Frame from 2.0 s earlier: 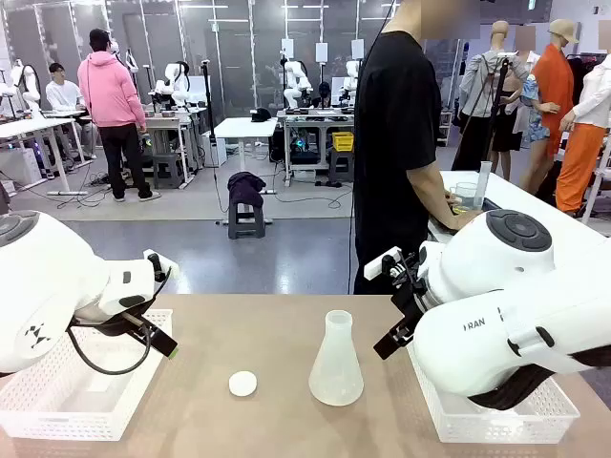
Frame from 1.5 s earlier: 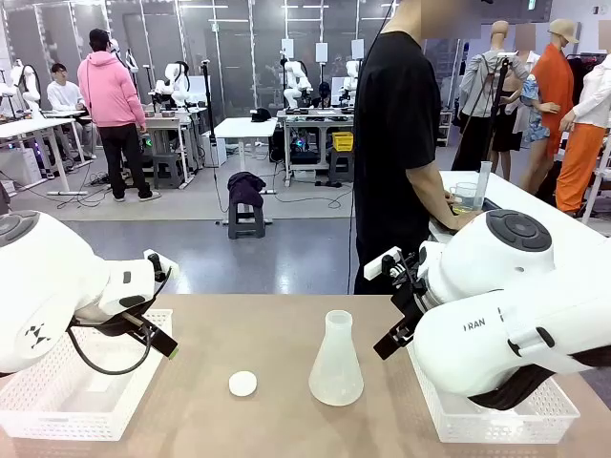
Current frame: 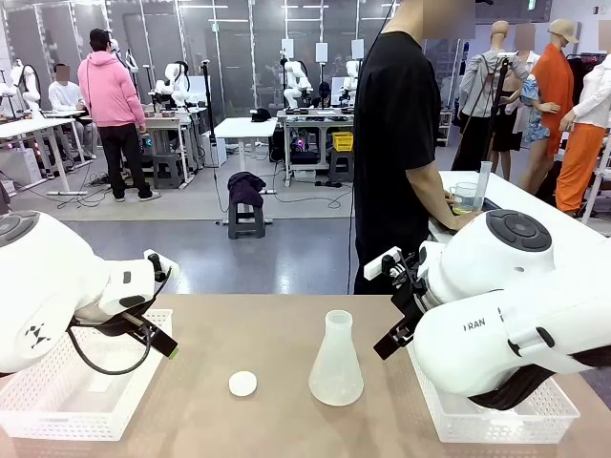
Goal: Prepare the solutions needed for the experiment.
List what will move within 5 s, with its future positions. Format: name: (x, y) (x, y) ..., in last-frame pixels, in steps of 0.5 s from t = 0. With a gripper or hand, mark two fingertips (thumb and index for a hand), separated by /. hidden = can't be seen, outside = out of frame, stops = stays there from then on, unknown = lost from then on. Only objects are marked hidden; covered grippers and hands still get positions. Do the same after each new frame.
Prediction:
robot's left gripper: (174, 357)/(143, 336) (174, 357)/(143, 336) (183, 351)/(151, 333) (167, 304)/(141, 303) (126, 260)/(114, 287) (95, 209)/(107, 257) (104, 222)/(115, 270) stops
robot's right gripper: (414, 329)/(381, 353) (414, 329)/(381, 353) (411, 326)/(377, 348) (415, 285)/(381, 298) (422, 268)/(403, 258) (431, 278)/(420, 248) (429, 285)/(415, 253) (433, 289)/(419, 256) (456, 295)/(437, 282) (487, 272)/(487, 292) (488, 269)/(494, 293)

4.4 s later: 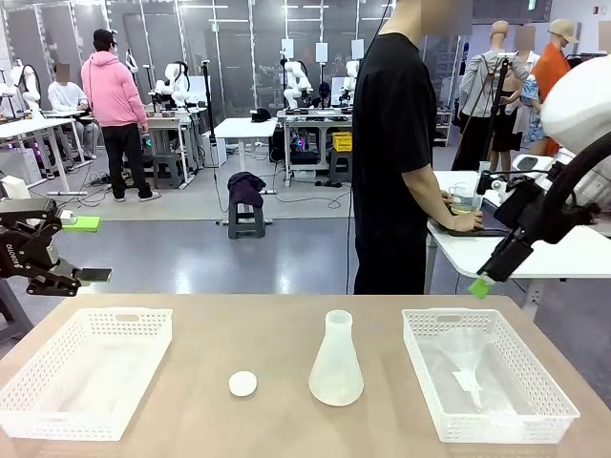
robot's right gripper: (484, 276)/(479, 293) (487, 270)/(493, 294) (487, 270)/(495, 294) (478, 273)/(490, 298) (473, 290)/(489, 310) (467, 311)/(485, 327) (463, 327)/(482, 341) (460, 341)/(480, 352) (462, 345)/(479, 354) (466, 354)/(473, 358) (471, 357)/(471, 358)

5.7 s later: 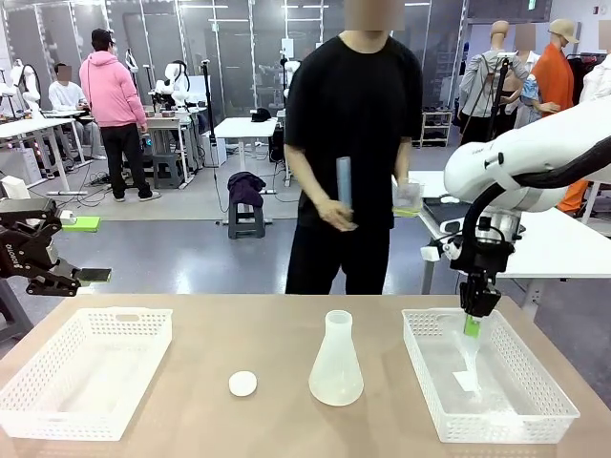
clear plastic funnel: (468, 343) (483, 290) (489, 263) (492, 242) (465, 227) (417, 215) (369, 204) (342, 216) (328, 231) (326, 242) (324, 254)
plastic graduated cylinder: (345, 194) (267, 203) (250, 217) (248, 232) (245, 241) (241, 247) (237, 253) (246, 257) (254, 259) stops
clear plastic beaker: (408, 198) (340, 203) (330, 220) (334, 239) (336, 248) (336, 250) (336, 252) (341, 255) stops
hand on the left: (348, 210)/(352, 217) (272, 220)/(269, 227) (258, 235)/(252, 244) (259, 250)/(251, 263) (257, 257)/(250, 273) (254, 259)/(247, 277) (250, 260)/(245, 282) (258, 263)/(253, 281) (265, 266)/(259, 280) stops
hand on the right: (401, 188)/(414, 193) (351, 196)/(358, 205) (340, 210)/(351, 222) (340, 226)/(357, 241) (338, 232)/(357, 248) (336, 232)/(355, 247) (334, 232)/(352, 245) (344, 235)/(361, 249) (351, 236)/(368, 252) stops
robot's right gripper: (471, 333)/(471, 334) (484, 285)/(485, 286) (499, 232)/(499, 233) (498, 231)/(498, 233) (498, 231)/(498, 233) (445, 222)/(445, 224) (380, 206)/(381, 207) (345, 224)/(346, 226) (342, 230)/(344, 231) (340, 239)/(341, 241) (336, 260)/(337, 262)

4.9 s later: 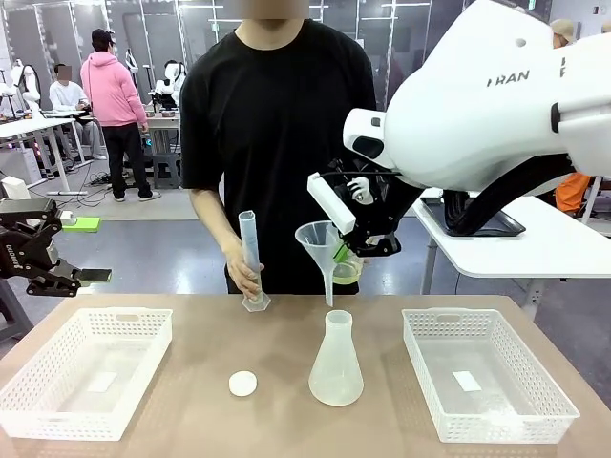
clear plastic funnel: (324, 251) (324, 264) (328, 271) (332, 284) (334, 294) (335, 302) (336, 307) stops
robot's right gripper: (336, 257)/(338, 259) (336, 268)/(337, 270) (340, 274)/(341, 276) (342, 289)/(343, 291) (343, 297)/(344, 299) (344, 306)/(346, 309) (340, 299)/(351, 321) (340, 300)/(354, 327) (340, 299)/(353, 326) (340, 294)/(354, 322) (358, 257)/(372, 287)

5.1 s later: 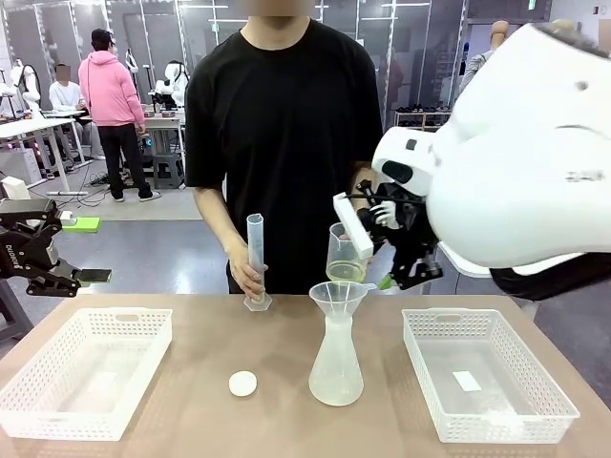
plastic graduated cylinder: (257, 262) (256, 261) (258, 260) (271, 264) (272, 263) (271, 260) (269, 257) (268, 253) (270, 248) (272, 245) (266, 247)
clear plastic beaker: (348, 253) (356, 250) (365, 246) (366, 249) (364, 252) (361, 255) (359, 256) (358, 255) (356, 257) (352, 256) (353, 252)
hand on the left: (266, 267)/(262, 281) (261, 261)/(258, 278) (256, 254)/(255, 275) (269, 255)/(264, 278) (268, 251)/(261, 275) (268, 248)/(259, 271) (268, 245)/(258, 267) (267, 240)/(257, 262) (270, 236)/(258, 256) (273, 233)/(258, 253) (269, 239)/(258, 260)
hand on the right: (344, 237)/(369, 250) (352, 232)/(379, 247) (364, 226)/(389, 240) (363, 226)/(390, 230) (362, 227)/(386, 229) (357, 227)/(383, 229) (353, 227)/(382, 228) (351, 226)/(381, 227) (347, 226)/(377, 228) stops
robot's right gripper: (368, 255)/(382, 285) (456, 271)/(468, 306) (480, 277)/(487, 313) (481, 278)/(485, 311) (474, 277)/(468, 283) (459, 270)/(456, 248) (457, 283)/(461, 255) (454, 298)/(457, 271) stops

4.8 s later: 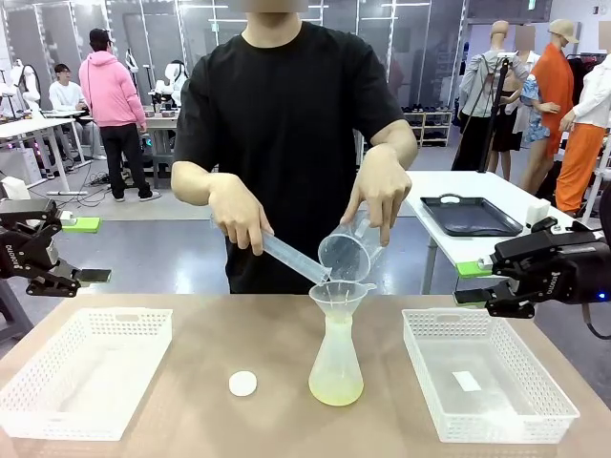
plastic graduated cylinder: (271, 245) (259, 251) (250, 253) (243, 250) (265, 245) (286, 239) (330, 234) (413, 273) (433, 300) (435, 304) (435, 304)
clear plastic beaker: (350, 253) (358, 250) (361, 247) (356, 243) (384, 244) (412, 245) (449, 256) (478, 310) (478, 331) stops
hand on the left: (272, 234)/(258, 254) (264, 248)/(258, 270) (257, 257)/(254, 279) (252, 260)/(245, 279) (272, 253)/(270, 272) (293, 247)/(294, 266) (337, 238)/(341, 257) (420, 274)/(420, 293) (439, 306)/(435, 323) (346, 281)/(341, 292) (246, 273)/(242, 283)
hand on the right: (343, 223)/(374, 226) (354, 226)/(382, 238) (359, 230)/(384, 246) (354, 234)/(376, 249) (379, 227)/(398, 238) (403, 221)/(420, 227) (436, 226)/(453, 233) (475, 278)/(490, 283) (482, 299)/(496, 303) (426, 288)/(436, 293) (367, 278)/(373, 284)
robot's right gripper: (456, 298)/(458, 271) (455, 298)/(458, 272) (455, 299)/(458, 272) (456, 299)/(458, 272) (456, 299)/(459, 271) (456, 290)/(458, 266) (441, 248)/(440, 235) (431, 229)/(426, 232) (433, 229)/(429, 235) (431, 232)/(432, 242) (400, 227)/(406, 239)

